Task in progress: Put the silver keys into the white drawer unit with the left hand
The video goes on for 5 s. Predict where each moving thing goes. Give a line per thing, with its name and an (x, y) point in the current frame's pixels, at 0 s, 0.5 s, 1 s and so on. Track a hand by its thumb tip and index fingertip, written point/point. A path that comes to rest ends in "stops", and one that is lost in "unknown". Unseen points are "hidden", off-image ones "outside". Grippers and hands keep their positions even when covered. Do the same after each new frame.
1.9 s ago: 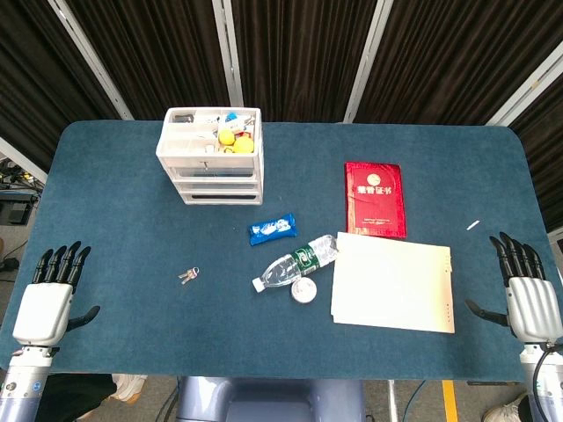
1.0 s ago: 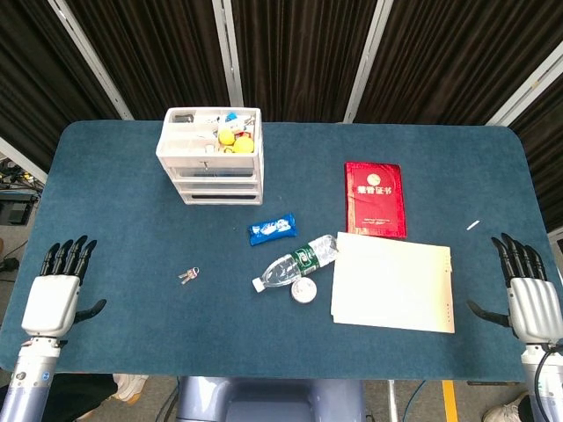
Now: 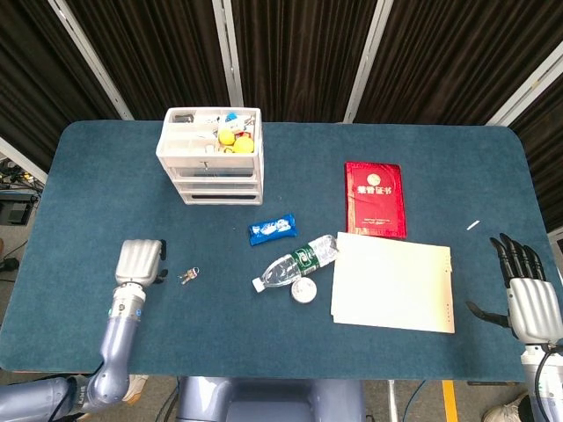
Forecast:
left robot hand: (166, 271)/(164, 258) (183, 273)/(181, 261) (196, 273)/(193, 263) (199, 273)/(197, 265) (199, 274)/(198, 267) (199, 276)/(198, 269) (199, 277)/(197, 270) (199, 276)/(197, 270) (198, 273)/(197, 269) (200, 269)/(199, 265) (203, 256)/(202, 252)

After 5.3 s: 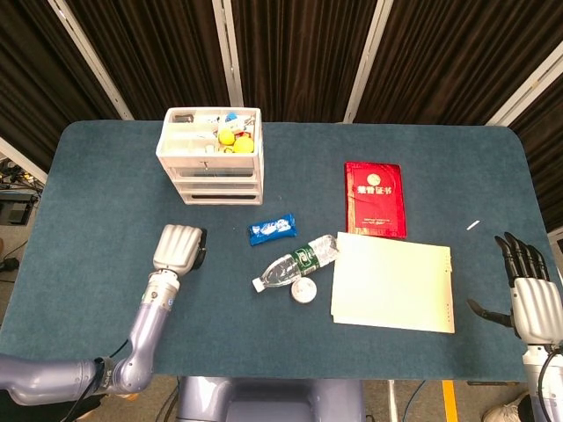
left robot hand: (205, 250)/(203, 245) (212, 221)/(211, 216) (213, 192)/(212, 186) (213, 178)/(213, 172) (212, 173)/(211, 167) (217, 174)/(216, 169) (215, 171)/(214, 167) (206, 170)/(205, 165) stops

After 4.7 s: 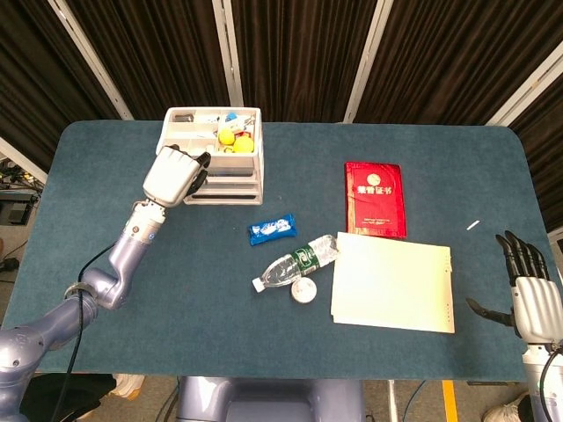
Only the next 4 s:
left robot hand: (207, 171)/(207, 165) (208, 170)/(206, 164) (207, 169)/(204, 164) (206, 169)/(204, 163) (205, 168)/(201, 162) (204, 168)/(200, 163) (204, 169)/(200, 161) (207, 171)/(204, 158) (204, 180)/(205, 152)

